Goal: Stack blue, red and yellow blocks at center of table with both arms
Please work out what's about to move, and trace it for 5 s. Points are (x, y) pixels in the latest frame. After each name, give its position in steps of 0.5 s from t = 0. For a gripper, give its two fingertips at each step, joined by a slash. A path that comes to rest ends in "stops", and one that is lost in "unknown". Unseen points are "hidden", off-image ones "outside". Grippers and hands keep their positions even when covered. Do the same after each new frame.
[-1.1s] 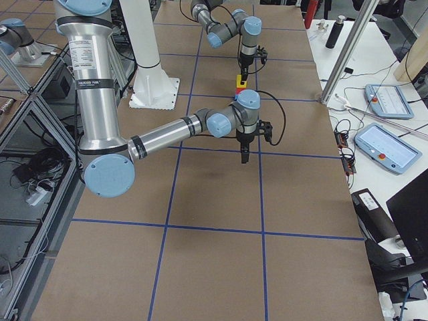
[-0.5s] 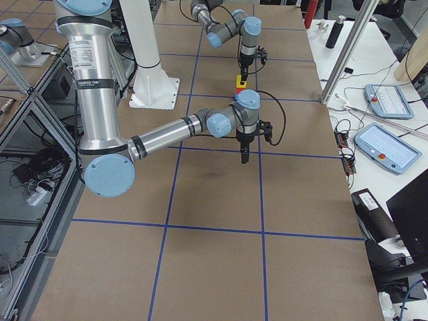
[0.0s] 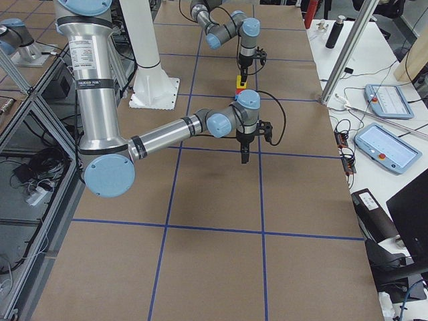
robot's left gripper: (241, 79)/(242, 85) (242, 76)/(242, 86) (239, 63)/(238, 72) (236, 33)/(232, 41) (239, 11)/(235, 17) outside/(238, 4) outside/(238, 1) stops
robot's right gripper: (243, 147)/(244, 162) (243, 147)/(244, 163) (243, 148)/(244, 163) (244, 152)/(246, 168) (242, 164)/(244, 182) (239, 169)/(240, 189) (238, 172)/(239, 192) stops

